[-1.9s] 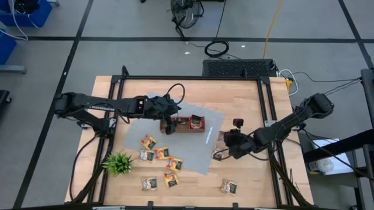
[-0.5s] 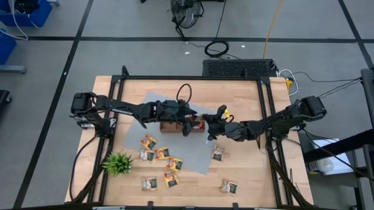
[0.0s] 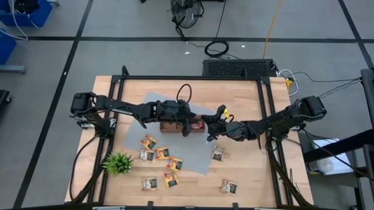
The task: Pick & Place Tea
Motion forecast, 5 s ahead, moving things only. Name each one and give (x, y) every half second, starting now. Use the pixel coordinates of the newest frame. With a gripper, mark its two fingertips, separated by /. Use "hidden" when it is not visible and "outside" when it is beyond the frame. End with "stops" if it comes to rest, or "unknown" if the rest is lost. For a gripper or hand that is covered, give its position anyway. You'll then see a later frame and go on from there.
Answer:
beige tea packet: (196, 119) (197, 119) (196, 120) (185, 118) (186, 120) (191, 120) (198, 119) hidden hidden hidden hidden
robot's left gripper: (198, 116)/(200, 119) (197, 118)/(197, 119) (197, 117)/(197, 118) (187, 120)/(187, 120) (188, 121)/(188, 121) (188, 117)/(188, 121) (200, 118)/(201, 123) (204, 125)/(205, 130) (206, 123)/(207, 133) (208, 123)/(208, 129) (207, 128)/(207, 128)
robot's right gripper: (201, 115)/(201, 115) (203, 116)/(203, 116) (208, 110)/(209, 109) (194, 120)/(195, 111) (190, 120)/(190, 118) (201, 120)/(201, 119) (213, 123)/(213, 123) (214, 126)/(214, 126) (209, 131)/(209, 131) stops

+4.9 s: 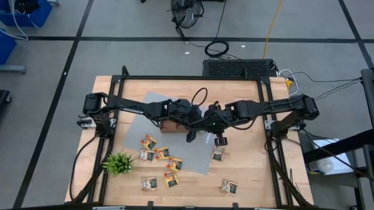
beige tea packet: hidden hidden (198, 118) (188, 119) (184, 122) (183, 123) (183, 122) (183, 122) (183, 122) hidden hidden
robot's left gripper: (208, 128)/(208, 128) (206, 125)/(206, 125) (202, 116)/(202, 116) (185, 115)/(185, 115) (185, 122)/(185, 122) (186, 121)/(186, 121) (185, 117)/(186, 121) (184, 114)/(187, 122) (184, 123)/(184, 124) (187, 127)/(187, 127) (186, 122)/(186, 122)
robot's right gripper: (209, 130)/(209, 130) (215, 128)/(215, 127) (216, 118)/(216, 118) (214, 118)/(214, 117) stops

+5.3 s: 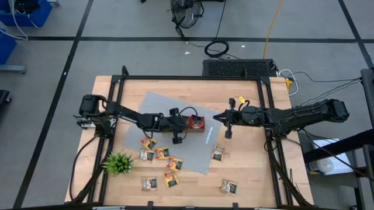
beige tea packet: (218, 154) (218, 154) (218, 154) (218, 154) (218, 154) (217, 153) (216, 153) (205, 126) (200, 112) stops
robot's left gripper: (187, 125)/(187, 126) (184, 127)/(184, 130) (177, 131)/(177, 134) (178, 131)/(177, 134) (177, 132)/(177, 134) (177, 132)/(177, 134) (177, 131)/(177, 134) (180, 121)/(181, 124) (193, 118)/(193, 120) (193, 111)/(195, 118) (196, 108)/(199, 115)
robot's right gripper: (212, 117)/(212, 117) (213, 130)/(213, 128) (227, 152)/(227, 143) (221, 152)/(221, 144) (219, 156)/(219, 149) (218, 154)/(218, 150) (216, 150)/(216, 150) (205, 120)/(205, 120) (202, 110)/(202, 110) stops

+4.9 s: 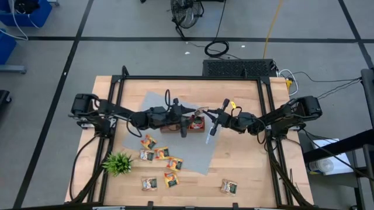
beige tea packet: (200, 112) (200, 111) (189, 116) (182, 119) hidden hidden (183, 123) (183, 123) (182, 122) hidden hidden
robot's left gripper: (196, 109)/(199, 117) (197, 107)/(198, 109) (190, 113)/(190, 113) (176, 122)/(176, 122) (181, 124)/(181, 124) (180, 123)/(180, 123) (180, 121)/(181, 122) (179, 110)/(180, 116) (181, 107)/(182, 113) (180, 127)/(180, 130) (182, 122)/(182, 125)
robot's right gripper: (202, 110)/(203, 109) (202, 110)/(203, 109) (204, 115)/(206, 109) (215, 115)/(218, 107) stops

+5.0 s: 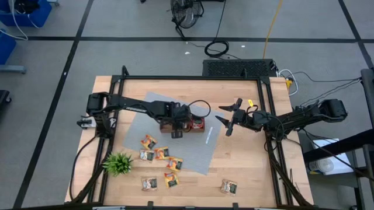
beige tea packet: (229, 187) (229, 187) (229, 187) (229, 188) (228, 192) (228, 192) hidden hidden (231, 184) (233, 166) hidden
robot's left gripper: (182, 122)/(182, 125) (182, 129)/(182, 132) (179, 129)/(179, 133) (178, 135)/(178, 138) stops
robot's right gripper: (215, 115)/(218, 107) (216, 128)/(217, 120) (228, 173)/(228, 164) (228, 186)/(229, 177) (228, 183)/(230, 173) (222, 204)/(223, 196) (231, 204)/(231, 201) (224, 191)/(224, 190) (227, 176)/(227, 175) (230, 165)/(230, 165) (237, 164)/(238, 161)

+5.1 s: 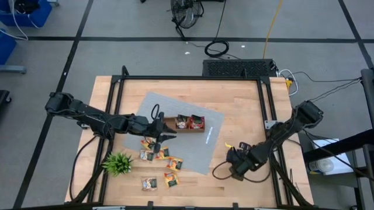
beige tea packet: hidden hidden hidden (219, 135) (208, 125) (205, 124) (205, 124) (204, 124) (203, 125) (187, 122) (178, 122)
robot's left gripper: (178, 133)/(177, 136) (178, 132)/(177, 136) (178, 132)/(177, 136) (181, 129)/(181, 133) (195, 128)/(196, 131) (203, 125)/(205, 134) (201, 118)/(204, 127) (202, 118)/(205, 125) (204, 123)/(204, 123) (192, 122)/(192, 123) (182, 125)/(182, 125)
robot's right gripper: (234, 165)/(236, 159) (237, 158)/(241, 150) (240, 153)/(240, 153) (217, 137)/(217, 137) (206, 127)/(206, 127) (206, 127)/(206, 127) (207, 125)/(207, 125) (206, 126)/(206, 126) (204, 128)/(204, 128) (206, 132)/(207, 130) (207, 131)/(208, 128)

